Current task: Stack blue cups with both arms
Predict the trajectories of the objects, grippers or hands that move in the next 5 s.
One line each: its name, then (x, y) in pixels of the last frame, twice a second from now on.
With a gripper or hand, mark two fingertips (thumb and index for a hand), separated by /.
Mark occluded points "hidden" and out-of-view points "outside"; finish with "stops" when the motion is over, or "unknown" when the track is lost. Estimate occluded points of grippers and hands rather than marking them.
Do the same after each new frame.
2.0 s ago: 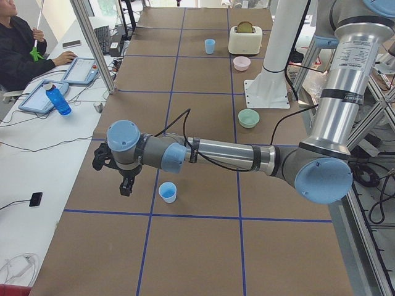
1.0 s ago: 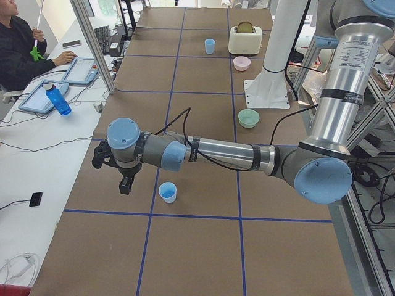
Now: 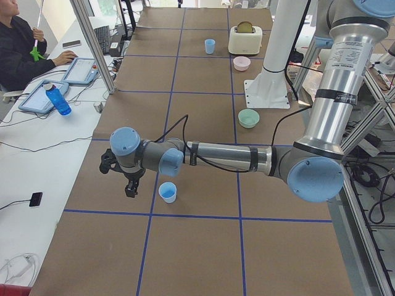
light blue cup: (168, 192) (168, 192) (168, 192) (168, 192) (168, 192) (168, 192) (168, 192) (168, 192) (168, 193) (168, 194) (165, 184)
robot's left gripper: (138, 201)/(145, 181) (146, 203)/(152, 184) (150, 201)/(156, 183) (153, 204)/(160, 185) (158, 207)/(164, 188) (161, 212)/(167, 193) (162, 212)/(168, 194) (162, 210)/(168, 194) (163, 207)/(167, 196) (165, 202)/(165, 201) (162, 194)/(162, 194)
robot's right gripper: (182, 8)/(183, 4) (192, 12)/(194, 8) (193, 21)/(195, 17) stops

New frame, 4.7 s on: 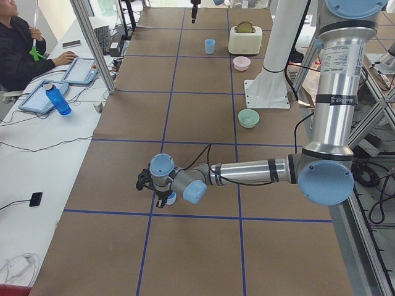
light blue cup: (169, 194) (162, 179) (160, 156) (160, 129) (161, 114) (162, 108) (168, 100) (177, 92) (180, 88) stops
hand on the right: (72, 60)/(78, 56) (72, 60)/(78, 56) (72, 60)/(78, 56) (72, 60)/(78, 56) (72, 57)/(78, 53) (72, 51)/(79, 47) (71, 49)/(77, 45) (70, 50)/(74, 45) stops
robot's left gripper: (165, 201)/(165, 200) (159, 184)/(159, 183) (152, 151)/(152, 150) (158, 126)/(158, 125) (163, 116)/(163, 115) (165, 110)/(165, 110) (172, 101)/(171, 101) (181, 93)/(181, 93) stops
robot's right gripper: (192, 23)/(193, 19) (192, 24)/(193, 20) (197, 30)/(197, 25) (202, 35)/(201, 29) (205, 38)/(204, 32) (207, 39)/(206, 33) (207, 40)/(207, 34) (209, 41)/(208, 35) (209, 41)/(209, 37) (209, 42)/(208, 38) (207, 42)/(207, 41)

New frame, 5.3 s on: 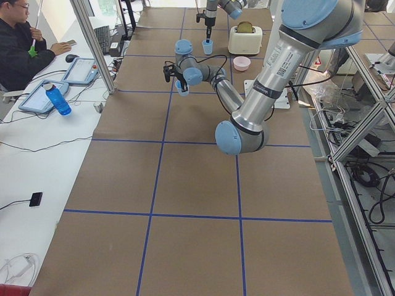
light blue cup: (182, 88) (187, 86) (189, 86) (191, 86) (192, 87) (193, 87) stops
light blue cup: (207, 47) (203, 48) (197, 46) (191, 45) (190, 44) (189, 44) (189, 44) (189, 44) (186, 45) (184, 46) (184, 54)
robot's left gripper: (183, 92)/(183, 92) (189, 89)/(189, 89) (191, 88)/(191, 87) (191, 90)/(191, 89) (193, 90)/(193, 90) (194, 90)/(194, 90) (195, 91)/(195, 90) (196, 93)/(195, 87) (194, 90)/(194, 79) (177, 97)/(178, 85) (156, 118)/(161, 104)
robot's right gripper: (206, 42)/(206, 42) (201, 43)/(201, 42) (193, 40)/(193, 40) (190, 39)/(190, 39) (190, 39)/(190, 39) (189, 39)/(190, 39) (189, 39)/(189, 39) (189, 39)/(189, 39) (186, 38)/(186, 37) (183, 40)/(183, 39) (184, 49)/(184, 48)

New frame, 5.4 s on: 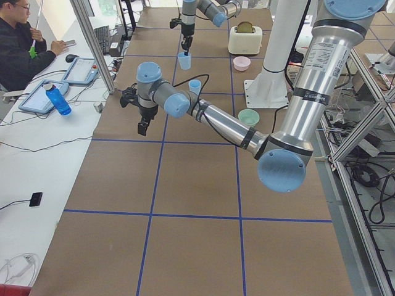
light blue cup: (185, 61) (186, 67) (188, 71) (190, 73) (192, 75) (193, 76) (194, 77) (194, 77) (195, 79) (195, 83) (195, 86)
robot's left gripper: (144, 134)/(152, 119) (141, 151)/(149, 135) (147, 161)/(155, 143) stops
robot's right gripper: (185, 55)/(185, 55) (187, 63)/(188, 62) (189, 66)/(189, 65) (191, 68)/(191, 68) (193, 70)/(193, 69) (195, 71)/(195, 71) (195, 72)/(195, 71) (195, 72)/(195, 72) (195, 72)/(195, 72) (194, 73)/(195, 71) (190, 71)/(194, 65)

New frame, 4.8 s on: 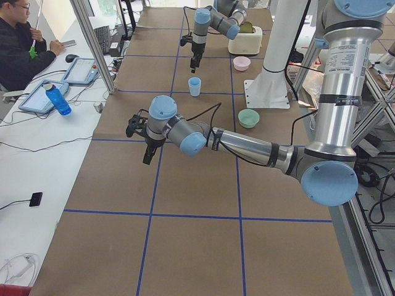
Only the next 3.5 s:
robot's left gripper: (147, 162)/(155, 144) (147, 161)/(155, 144) (148, 164)/(155, 146) (147, 169)/(155, 152) (148, 178)/(156, 160) (148, 195)/(155, 174) (148, 202)/(154, 180) (147, 201)/(153, 180)
robot's right gripper: (192, 73)/(196, 67) (179, 61)/(182, 54) (165, 35)/(167, 28) (168, 16)/(169, 10) (180, 11)/(179, 5) stops

